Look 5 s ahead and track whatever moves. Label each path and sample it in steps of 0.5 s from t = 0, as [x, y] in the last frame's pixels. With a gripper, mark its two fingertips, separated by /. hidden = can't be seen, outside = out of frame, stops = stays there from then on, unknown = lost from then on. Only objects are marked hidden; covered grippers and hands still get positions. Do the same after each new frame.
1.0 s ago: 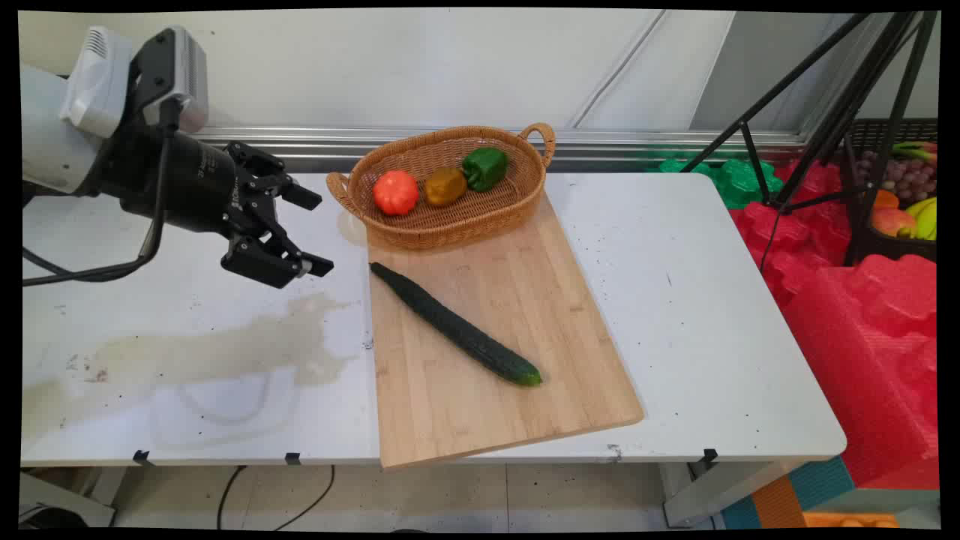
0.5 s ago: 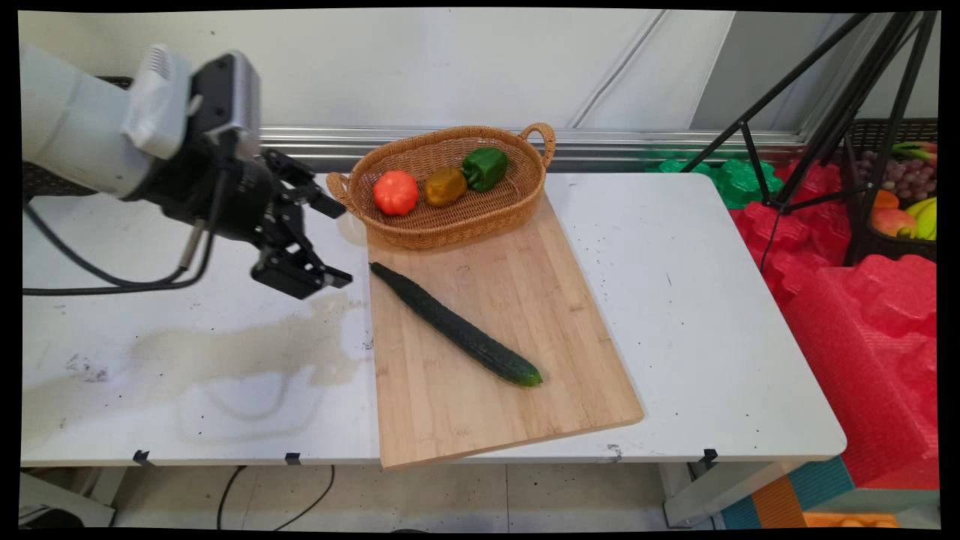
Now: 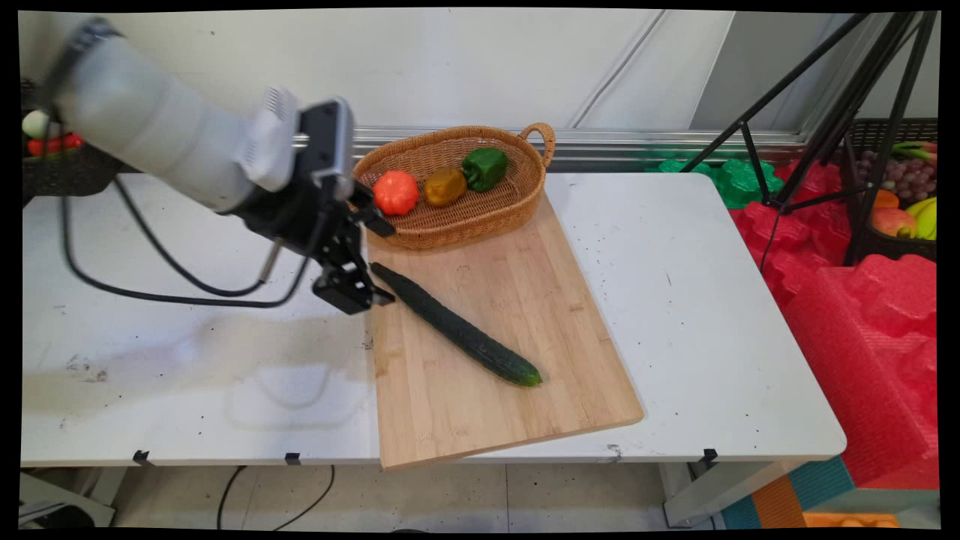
green cucumber: [456, 327] [456, 327] [456, 327] [456, 322] [455, 311] [455, 301] [442, 258] [423, 199] [404, 140] [409, 144] [422, 170]
black robot gripper: [393, 233]/[393, 299] [424, 262]/[415, 324] [447, 283]/[432, 341] [458, 291]/[440, 341] [458, 288]/[443, 326] [459, 285]/[445, 311] [447, 246]/[435, 268] [429, 189]/[420, 210] [411, 132]/[405, 152] [419, 133]/[415, 152] [436, 154]/[434, 173]

